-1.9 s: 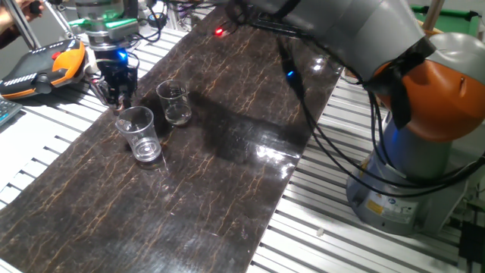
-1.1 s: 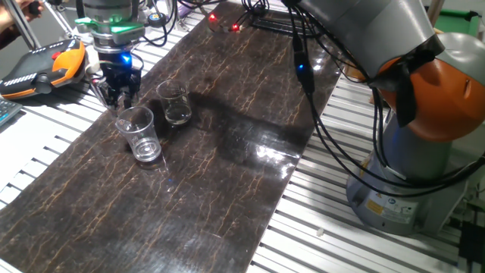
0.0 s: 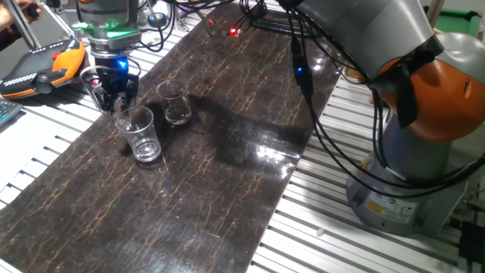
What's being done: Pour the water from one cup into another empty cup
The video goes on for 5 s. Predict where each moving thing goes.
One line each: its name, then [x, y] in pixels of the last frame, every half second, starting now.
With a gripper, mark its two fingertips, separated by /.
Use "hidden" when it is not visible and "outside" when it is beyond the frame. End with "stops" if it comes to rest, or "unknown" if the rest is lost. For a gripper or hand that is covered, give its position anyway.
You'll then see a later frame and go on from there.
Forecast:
gripper: [112, 120]/[124, 115] [113, 122]/[124, 117] [113, 125]/[125, 120] [114, 128]/[125, 124] [114, 130]/[125, 125] stops

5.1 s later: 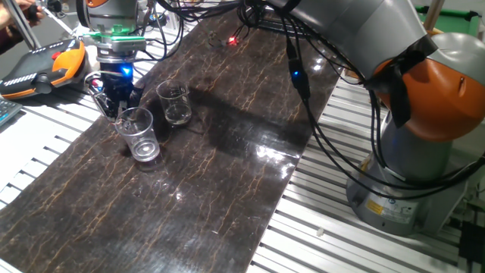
clear plastic cup: [139, 135] [139, 135] [139, 134] [137, 132] [133, 124] [130, 111] [127, 99] [132, 89] [138, 79] [139, 74] [137, 74]
gripper: [116, 129]/[122, 127] [117, 128]/[122, 127] [116, 127]/[122, 126] [115, 125]/[121, 124] [110, 118]/[116, 116] [107, 106]/[112, 105] [102, 94]/[108, 93] [111, 83]/[116, 82] [115, 73]/[120, 72] [117, 68]/[122, 67] [114, 67]/[120, 66]

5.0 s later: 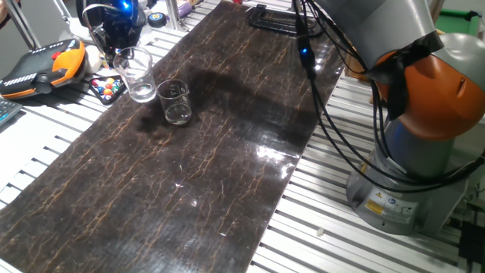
clear plastic cup: [137, 74] [139, 72] [141, 71] [139, 71] [140, 67] [145, 56] [155, 44] [157, 41] [158, 41] [159, 41] [164, 41]
gripper: [114, 67]/[120, 66] [117, 63]/[123, 62] [118, 62]/[124, 61] [118, 62]/[124, 62] [118, 62]/[124, 61] [122, 44]/[128, 43] [134, 36]/[139, 34] [138, 33]/[143, 31] [140, 31]/[146, 30] [142, 30]/[148, 29] [146, 31]/[152, 29]

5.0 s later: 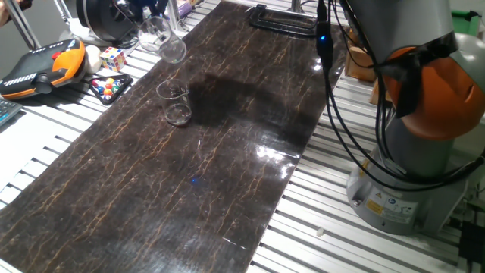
clear plastic cup: [164, 41] [166, 42] [167, 46] [168, 50] [170, 52] [172, 52] [173, 52] [173, 52] [176, 53] [178, 54] [179, 56]
gripper: [146, 31]/[152, 29] [148, 32]/[154, 30] [151, 36]/[156, 34] [152, 38]/[158, 37] [152, 41]/[158, 39] [154, 41]/[160, 38] [155, 42]/[160, 39] [155, 42]/[160, 39] [158, 42]/[163, 39] [159, 43]/[164, 40] [161, 45]/[166, 42]

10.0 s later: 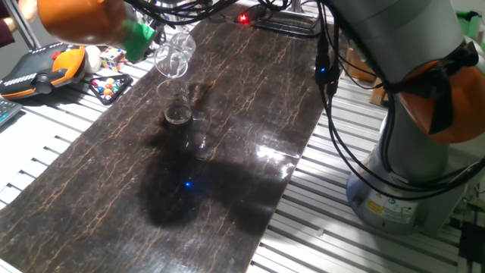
clear plastic cup: [176, 55] [175, 54] [174, 53] [173, 52] [172, 51] [172, 50] [171, 49] [171, 48] [170, 46] stops
gripper: [154, 49]/[157, 44] [153, 50]/[156, 45] [151, 50]/[155, 45] [150, 50]/[153, 45] [150, 50]/[152, 45] [149, 51]/[152, 45] [149, 52]/[151, 46] [148, 52]/[150, 46] stops

